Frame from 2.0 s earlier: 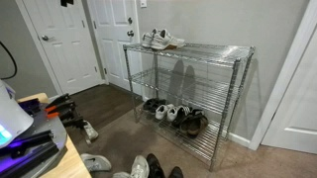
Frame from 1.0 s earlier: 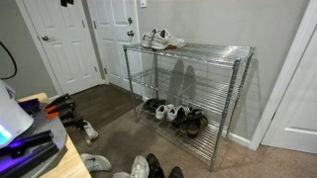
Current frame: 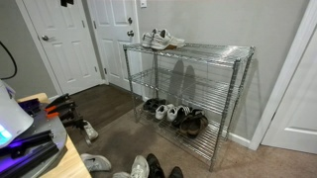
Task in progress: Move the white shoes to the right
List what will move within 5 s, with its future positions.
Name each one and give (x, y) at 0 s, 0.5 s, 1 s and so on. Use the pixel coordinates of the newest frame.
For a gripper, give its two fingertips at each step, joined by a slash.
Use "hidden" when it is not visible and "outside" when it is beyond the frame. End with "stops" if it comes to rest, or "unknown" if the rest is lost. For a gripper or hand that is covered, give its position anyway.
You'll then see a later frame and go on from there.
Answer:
gripper: (70, 4)/(65, 7) (71, 5)/(66, 8) (94, 18)/(92, 19) (109, 16)/(108, 16) (115, 19)/(114, 20) (117, 22)/(117, 23) (117, 22)/(117, 23) (118, 22)/(117, 23) (124, 21)/(124, 23) (132, 24)/(134, 26) (141, 16)/(142, 18)

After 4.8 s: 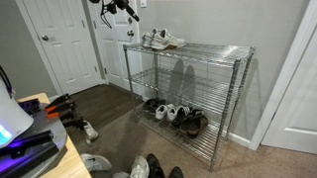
white sneaker with brown sole: (166, 41) (166, 41) (166, 41) (166, 41) (166, 41) (166, 41) (166, 41) (166, 41) (165, 40) (165, 40) (160, 28)
white sneaker with brown sole: (155, 40) (155, 40) (155, 40) (155, 40) (155, 40) (155, 40) (155, 40) (155, 40) (155, 40) (155, 40) (150, 30)
gripper: (138, 19)/(139, 21) (142, 16)/(143, 17) (145, 16)/(143, 18) (152, 25)/(149, 28) (152, 32)/(148, 35) (153, 32)/(149, 35) (157, 36)/(152, 39) (157, 39)/(152, 41) (155, 40)/(153, 41) (154, 40)/(153, 41) (149, 28)/(148, 29)

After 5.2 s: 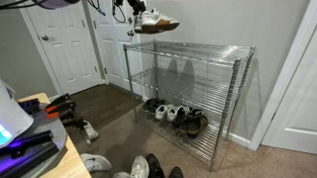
white sneaker with brown sole: (158, 22) (162, 13) (165, 3) (158, 3) (156, 19) (164, 21) (178, 9) (183, 15) (187, 21) (192, 24) (194, 24)
white sneaker with brown sole: (148, 25) (151, 21) (150, 15) (139, 14) (138, 27) (146, 31) (159, 23) (167, 25) (175, 27) (181, 27) (184, 27)
gripper: (146, 20)/(145, 22) (147, 12)/(146, 14) outside outside (138, 5)/(136, 8) (147, 6)/(144, 10) outside/(153, 2) (153, 21)/(152, 24) (164, 25)/(163, 26) (179, 26)/(178, 27) (179, 26)/(178, 27)

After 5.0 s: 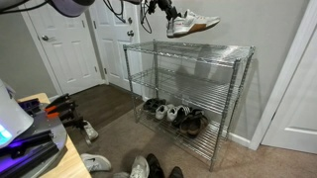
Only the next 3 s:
white sneaker with brown sole: (194, 24) (201, 35) (212, 40) (214, 42) (214, 46) stops
white sneaker with brown sole: (184, 27) (190, 35) (198, 40) (200, 42) (199, 44) stops
gripper: (179, 26)/(178, 27) (186, 36)/(185, 36) (199, 38)/(197, 39) (198, 41)/(197, 41) (199, 42)/(195, 44) (199, 34)/(194, 37) (195, 22)/(193, 25)

